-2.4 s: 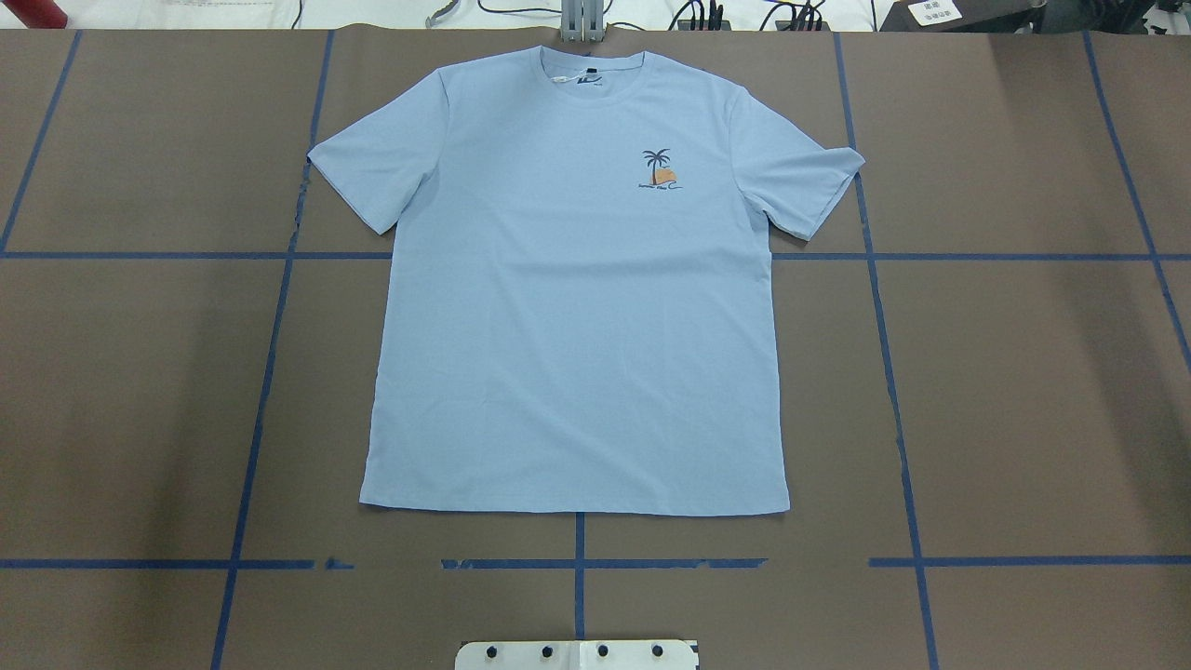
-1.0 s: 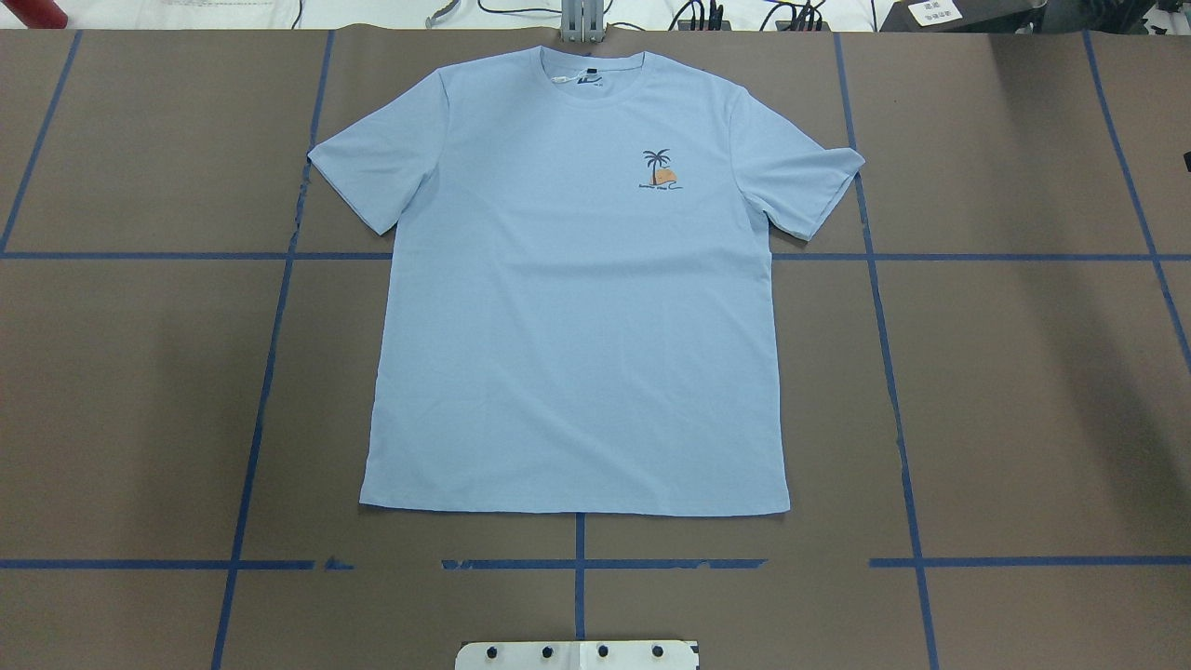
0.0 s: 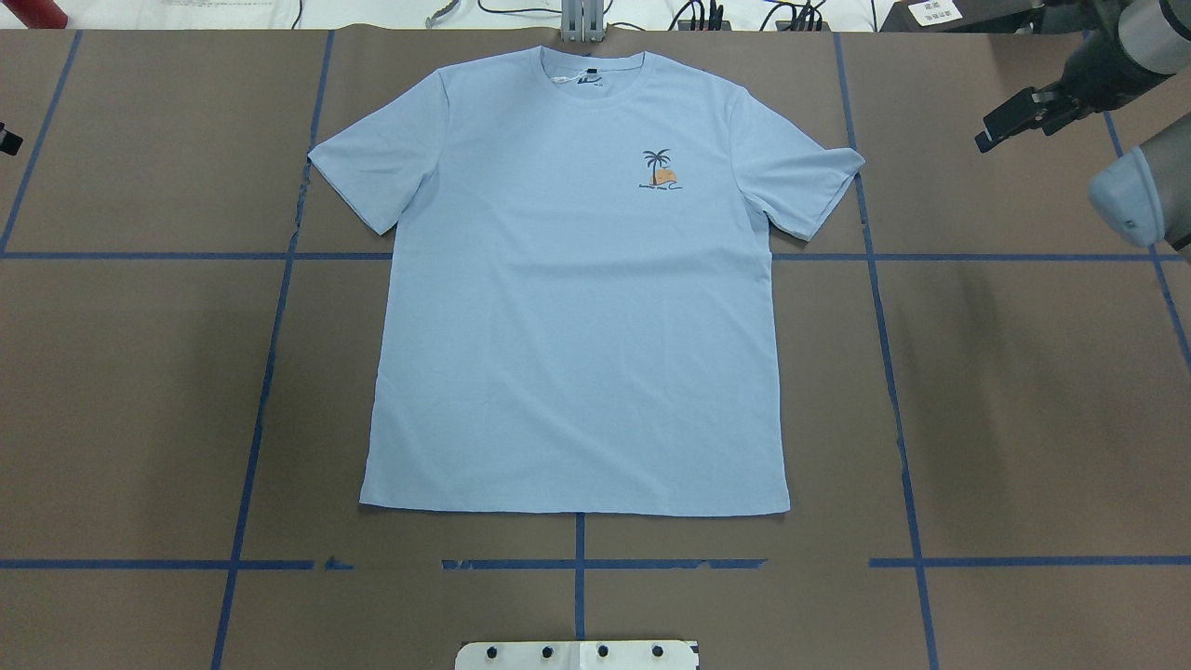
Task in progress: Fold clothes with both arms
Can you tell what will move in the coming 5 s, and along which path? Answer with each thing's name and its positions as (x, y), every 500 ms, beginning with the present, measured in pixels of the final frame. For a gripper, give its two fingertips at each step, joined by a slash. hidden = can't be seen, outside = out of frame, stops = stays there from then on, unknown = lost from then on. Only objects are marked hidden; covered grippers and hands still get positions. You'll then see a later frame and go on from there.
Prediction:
robot's right gripper: (979, 147)/(1039, 131) (887, 145)/(943, 136) (842, 153)/(895, 145) (827, 156)/(878, 148) (828, 165)/(872, 158) (833, 164)/(859, 160) (839, 162)/(849, 161) (839, 160)/(840, 160) (797, 144)/(798, 144) (672, 149)/(673, 149) (683, 115)/(683, 115)

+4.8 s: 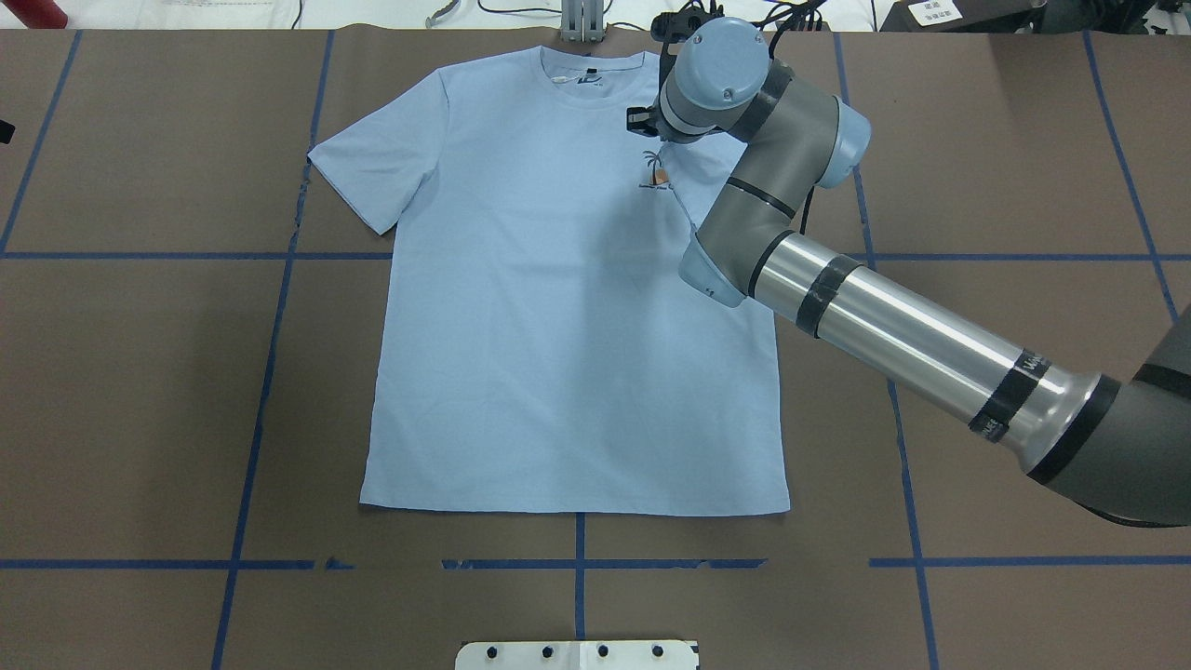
robot's left gripper: outside/(7, 135) outside/(6, 136) outside/(5, 134) outside/(16, 119) outside/(20, 109) outside/(19, 107) outside/(17, 107) outside/(16, 105) stops
robot's right gripper: (666, 133)/(667, 133) (686, 104)/(687, 104) (638, 99)/(668, 100) (614, 102)/(677, 105) (625, 141)/(689, 140) (641, 147)/(705, 146) (659, 166)/(718, 148) (679, 189)/(722, 160) (682, 200)/(709, 182) (681, 209)/(707, 191) (674, 209)/(699, 192)

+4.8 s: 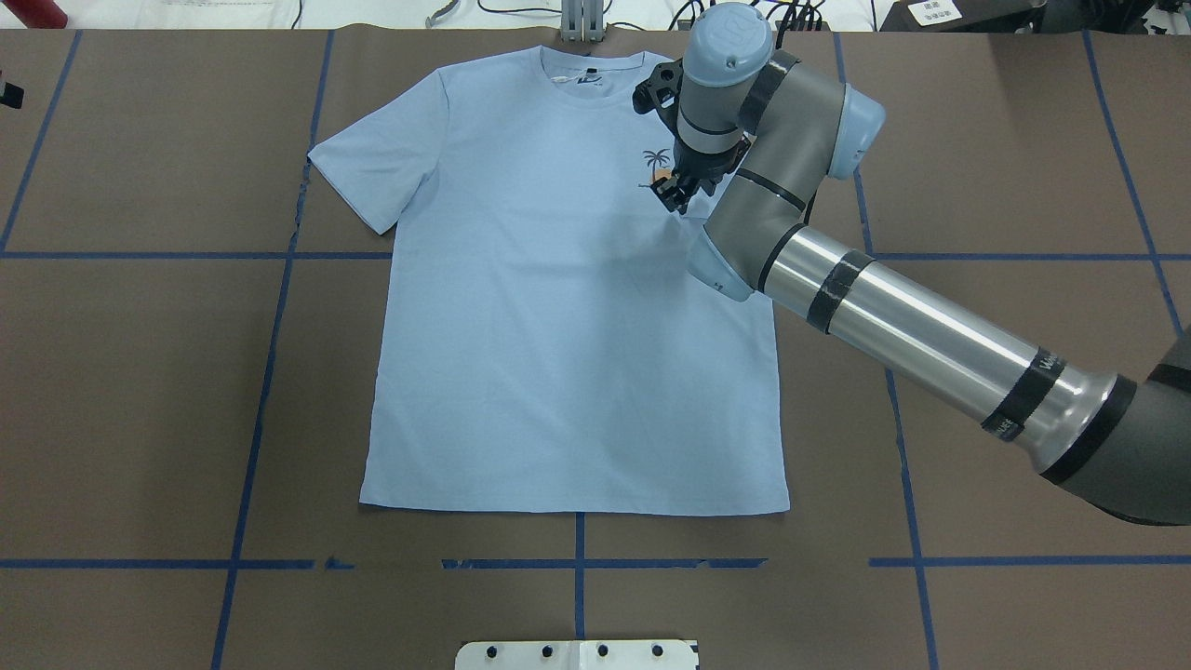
robot's left gripper: outside/(17, 100) outside/(11, 94) outside/(11, 92) outside/(8, 87) outside/(6, 86) outside/(6, 86) outside/(7, 85) outside/(14, 88) (53, 89)/(124, 101) (209, 141)/(272, 145) (270, 142)/(330, 147)
robot's right gripper: (680, 209)/(705, 193) (673, 211)/(695, 196) (675, 216)/(694, 203) (683, 212)/(689, 208) (681, 205)/(682, 204) (669, 202)/(671, 201) (665, 212)/(681, 201) (654, 213)/(680, 197) (652, 186)/(709, 161) (728, 144)/(793, 126) (789, 115)/(862, 102)

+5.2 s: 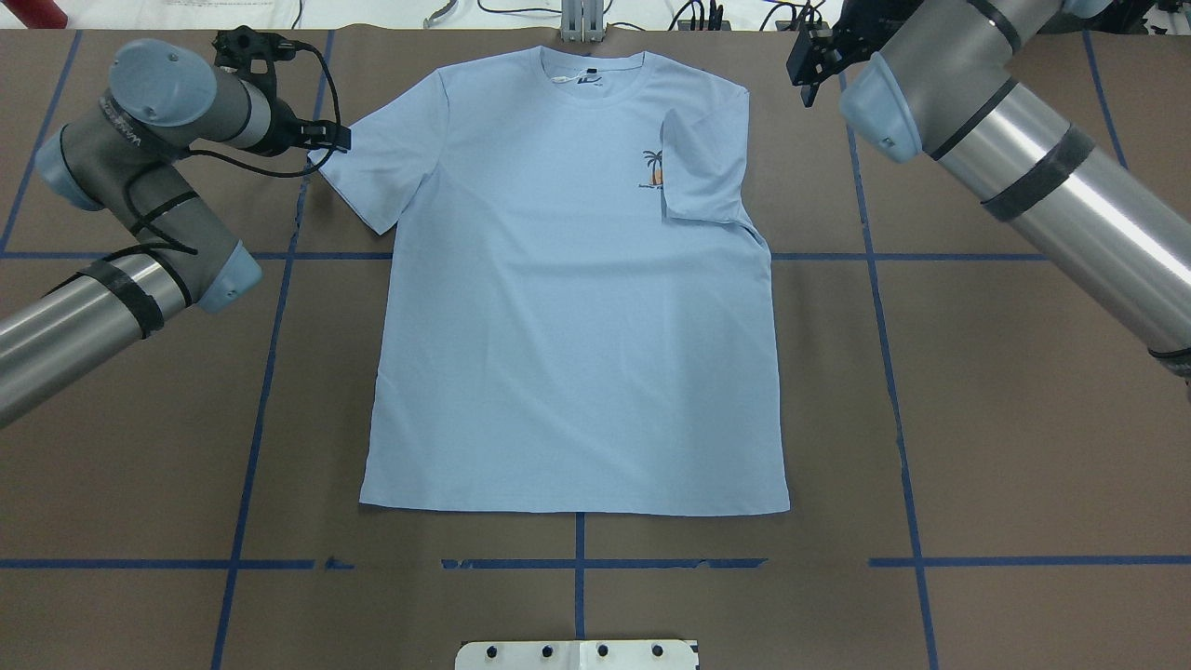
robot's left gripper: (283, 142)/(342, 146) (297, 144)/(349, 146) (303, 148)/(341, 150) (315, 150)/(330, 150) (326, 147)/(327, 147) (365, 120)/(366, 120) (484, 121)/(485, 121) (512, 128)/(513, 128) (508, 124)/(524, 121) (490, 141)/(545, 132) (418, 196)/(478, 193)
robot's right gripper: (807, 104)/(880, 91) (822, 93)/(896, 80) (817, 97)/(891, 84) (806, 106)/(879, 93) (800, 115)/(872, 101) (798, 119)/(870, 105) (796, 122)/(867, 108) (789, 138)/(859, 124) (786, 148)/(857, 133) (802, 158)/(872, 143) (803, 248)/(877, 241)

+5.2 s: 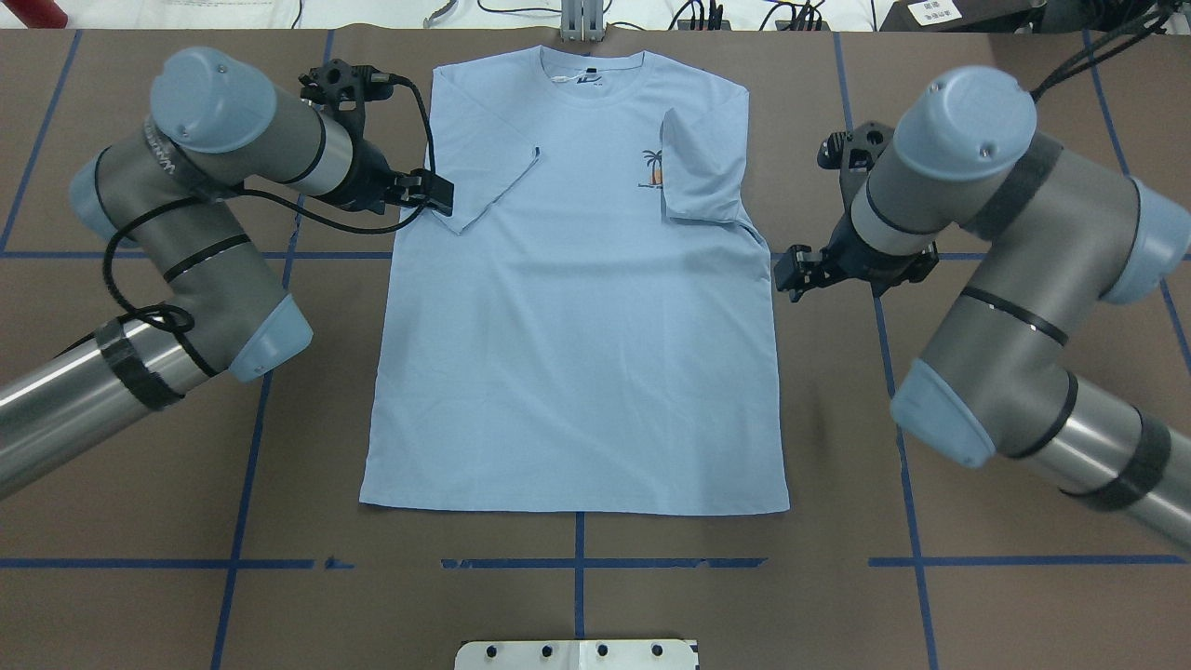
robot's left gripper: (388, 206)/(450, 207) (345, 217)/(411, 222) (305, 239)/(372, 245) stops
robot's right gripper: (793, 299)/(869, 294) (756, 445)/(831, 449) (741, 495)/(814, 501) (733, 497)/(806, 503) (740, 479)/(810, 486) (739, 480)/(805, 486) (739, 488)/(793, 493) (754, 492)/(774, 493) (745, 490)/(786, 494) (744, 489)/(801, 495) (751, 492)/(804, 497)

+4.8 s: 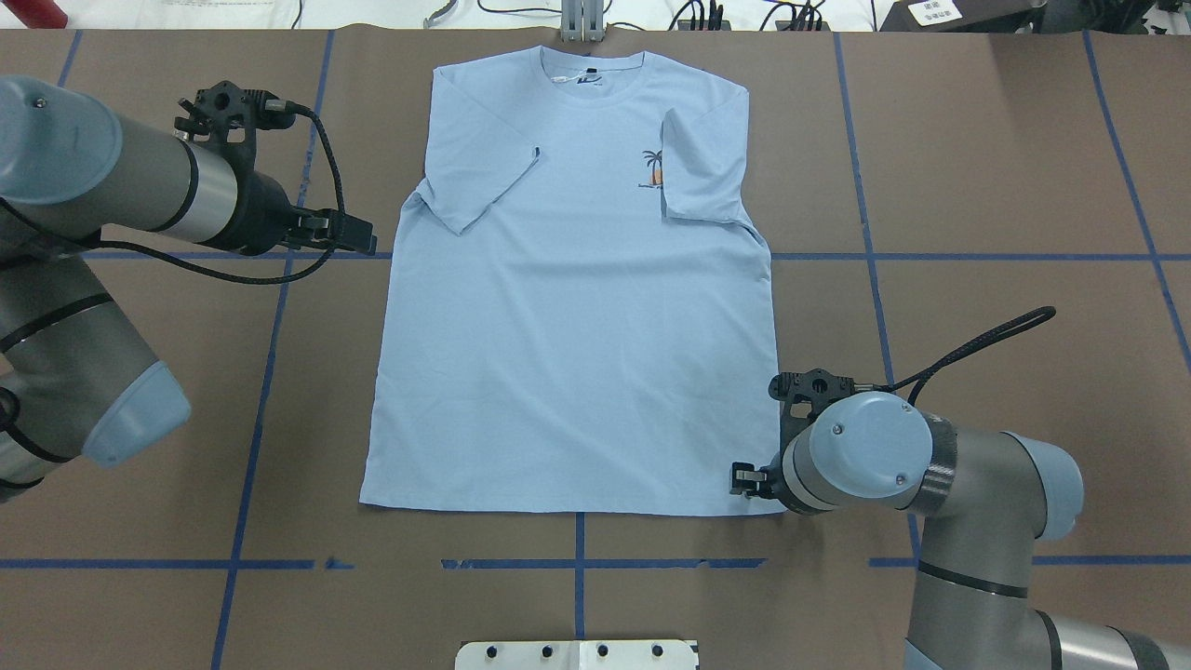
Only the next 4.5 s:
robot's left gripper: (304, 240)/(372, 246) (304, 240)/(372, 246) (305, 241)/(373, 247) (305, 241)/(373, 247) (327, 324)/(396, 319) (377, 495)/(450, 474) (376, 534)/(449, 512) (362, 509)/(432, 488) (358, 503)/(421, 485) (362, 502)/(416, 486)
robot's right gripper: (748, 490)/(804, 496) (756, 494)/(794, 497) (765, 502)/(778, 504) (764, 494)/(767, 495) (755, 478)/(757, 478) (755, 465)/(758, 466) (757, 453)/(760, 454) stops

